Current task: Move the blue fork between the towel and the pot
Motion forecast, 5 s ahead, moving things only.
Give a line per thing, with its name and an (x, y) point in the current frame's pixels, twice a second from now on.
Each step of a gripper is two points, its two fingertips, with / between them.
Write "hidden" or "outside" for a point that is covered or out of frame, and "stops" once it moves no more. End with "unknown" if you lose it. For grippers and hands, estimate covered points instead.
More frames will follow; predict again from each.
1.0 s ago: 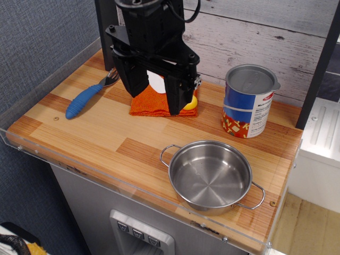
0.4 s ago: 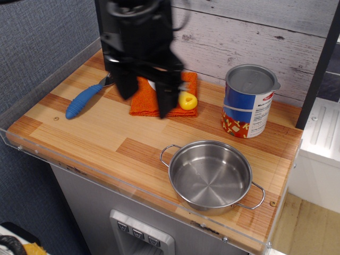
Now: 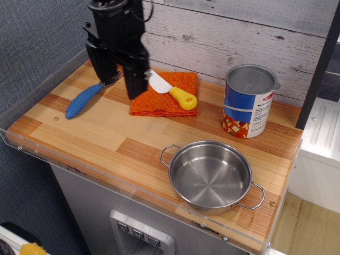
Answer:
blue-handled fork: (91, 94) (91, 94) (91, 94) (90, 94) (89, 95) (84, 96) (81, 96) (114, 111) (145, 124) (150, 133) (151, 134)
black robot gripper: (106, 81)/(135, 97) (89, 74)/(115, 90) (75, 83)/(99, 97) (78, 90)/(95, 100) (80, 96)/(92, 103) (75, 96)/(84, 105) (73, 95)/(75, 105) (106, 111)/(107, 122) (139, 124)/(139, 135) (144, 132)/(143, 145) (144, 126)/(142, 148)

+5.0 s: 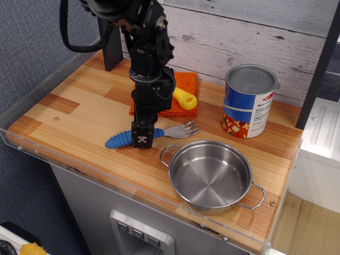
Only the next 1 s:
black robot gripper: (144, 126)/(142, 148) (130, 112)/(131, 132) (95, 72)/(109, 90)

